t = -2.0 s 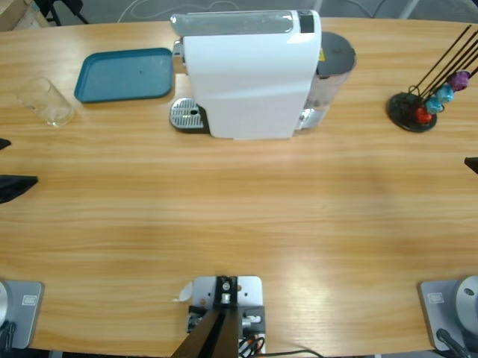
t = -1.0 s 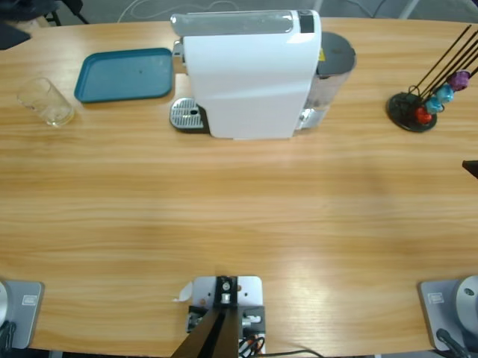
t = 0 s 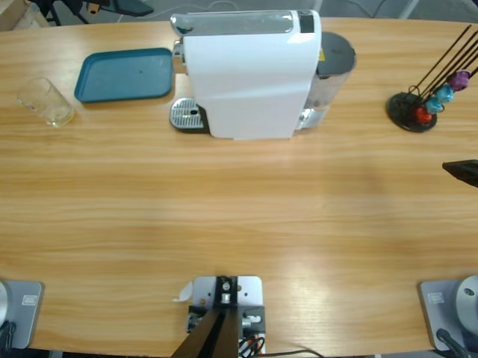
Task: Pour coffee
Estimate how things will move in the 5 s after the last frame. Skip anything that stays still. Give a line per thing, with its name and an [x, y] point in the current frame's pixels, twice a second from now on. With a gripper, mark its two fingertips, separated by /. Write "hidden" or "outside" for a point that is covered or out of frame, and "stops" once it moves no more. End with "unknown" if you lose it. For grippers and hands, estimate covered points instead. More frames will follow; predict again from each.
silver coffee machine lever: [232, 23] [232, 23] [232, 23] [232, 23] [232, 23] [232, 23] [232, 22] [268, 14] [289, 9] stops
left gripper: [154, 10]/[168, 0] [158, 47]/[185, 6] [162, 47]/[185, 13] [174, 39]/[186, 18] [187, 31]/[188, 22] [184, 29]/[187, 19] [184, 28]/[187, 19] outside outside [135, 41]/[128, 22] [117, 107]/[85, 62]
right gripper: [442, 166]/[477, 125] [442, 165]/[477, 125] [443, 164]/[477, 124] [443, 164]/[477, 124] [443, 163]/[477, 124] [444, 162]/[477, 122] [444, 162]/[477, 122] [443, 160]/[477, 120] [437, 144]/[477, 107] [456, 104]/[474, 81] [448, 84]/[465, 71]

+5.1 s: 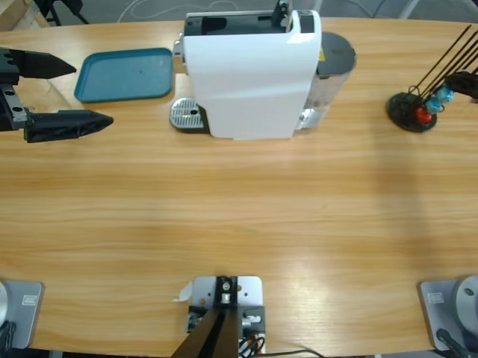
purple coffee capsule: [459, 81] [459, 81] [459, 81] [458, 80] [456, 78] hidden hidden hidden hidden [193, 4] [198, 6]
left gripper: [114, 120]/[76, 70] [114, 119]/[76, 71] [113, 117]/[75, 70] [110, 113]/[71, 68] [110, 113]/[71, 68] [110, 115]/[72, 71] [111, 117]/[72, 74] [104, 121]/[66, 77] [78, 135]/[41, 88] [73, 141]/[36, 96] [77, 141]/[40, 96]
right gripper: [446, 80]/[463, 69] [435, 87]/[457, 73] [442, 81]/[459, 72] [444, 85]/[457, 74] [447, 84]/[454, 74] outside outside outside outside [200, 11]/[200, 1] [203, 16]/[204, 4]

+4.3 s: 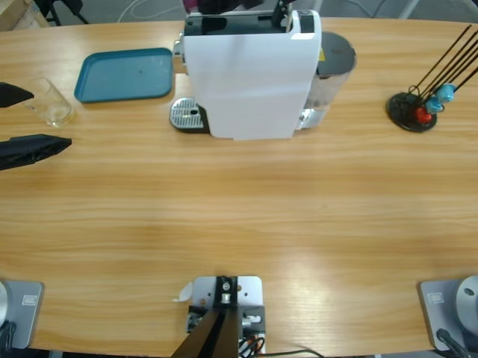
silver coffee machine lever: [289, 9] [290, 9] [290, 9] [291, 9] [291, 9] [291, 9] [291, 9] [290, 9] [287, 9] [281, 9] [268, 9]
purple coffee capsule: [191, 3] [196, 5] [201, 7] [207, 12] [210, 17] hidden hidden hidden hidden hidden hidden
left gripper: [72, 141]/[34, 95] [75, 141]/[38, 96] [79, 140]/[42, 96] [83, 141]/[45, 97] [83, 145]/[47, 102] [83, 146]/[46, 102] [77, 139]/[38, 97] [71, 135]/[31, 92] [69, 130]/[30, 87] stops
right gripper: [199, 9]/[199, 0] [202, 14]/[202, 3] [205, 19]/[206, 6] [208, 26]/[209, 11] [208, 29]/[211, 14] [189, 29]/[192, 15] outside outside outside outside outside

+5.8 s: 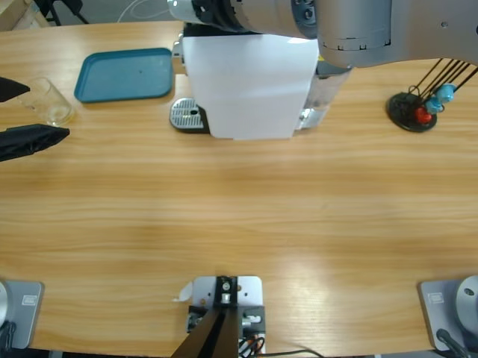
clear glass cup: [46, 101] [46, 101] [46, 101] [46, 101] [46, 101] [46, 101] [46, 101] [46, 101] [49, 95] [68, 88] [123, 83]
left gripper: [70, 131]/[31, 89] [65, 129]/[25, 87] [41, 118]/[16, 87] [17, 108]/[6, 86] [11, 100]/[3, 86] [33, 98]/[9, 85] [46, 94]/[19, 83] [56, 96]/[30, 86] [62, 93]/[34, 82] [81, 90]/[51, 73] [136, 89]/[111, 63]
right gripper: [202, 13]/[203, 6] [190, 24]/[192, 16] [267, 74]/[287, 51] [344, 123]/[383, 86] [384, 153]/[435, 107] [370, 152]/[422, 109] [351, 150]/[404, 110] [347, 146]/[400, 107] [355, 146]/[407, 107] [376, 150]/[427, 110] [410, 150]/[461, 108]

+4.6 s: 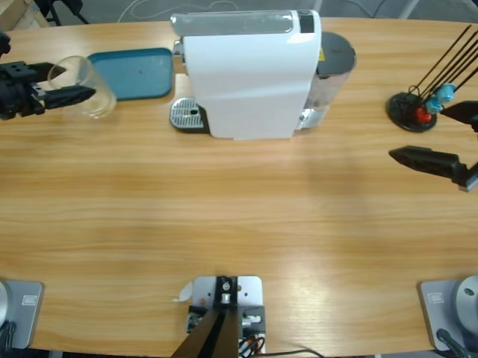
clear glass cup: [82, 87] [134, 82] [160, 94] [167, 95] [174, 97] stops
left gripper: [96, 91]/[66, 69] [146, 88]/[122, 61] [173, 101]/[151, 75] [180, 104]/[159, 77] [187, 106]/[166, 80] [175, 116]/[151, 88] [132, 134]/[101, 102] [113, 139]/[79, 105] [109, 136]/[74, 101] [107, 131]/[71, 96] [112, 133]/[76, 99]
right gripper: [388, 153]/[439, 112] [415, 149]/[467, 107] [424, 149]/[477, 104] [425, 149]/[477, 104] [425, 150]/[477, 104] [431, 139]/[477, 96] [446, 111]/[477, 75] outside outside outside outside

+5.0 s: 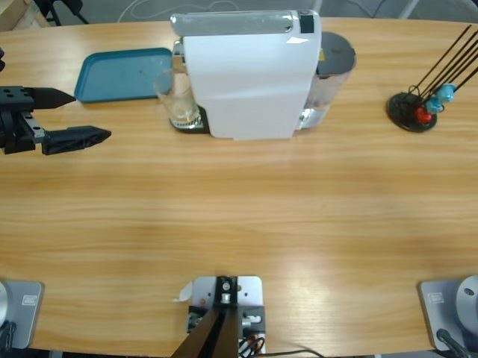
left gripper: [112, 133]/[76, 99] [112, 133]/[77, 99] [113, 134]/[78, 100] [115, 135]/[80, 101] [116, 135]/[81, 101] [117, 132]/[82, 99] [117, 130]/[81, 96] [117, 129]/[81, 96] [114, 135]/[79, 101] [109, 148]/[76, 112] [109, 153]/[77, 115]
right gripper: outside [304, 2]/[308, 0] [303, 6]/[307, 3] [303, 10]/[306, 7] outside outside outside outside [383, 116]/[410, 94] [395, 143]/[440, 109] [392, 146]/[437, 112]

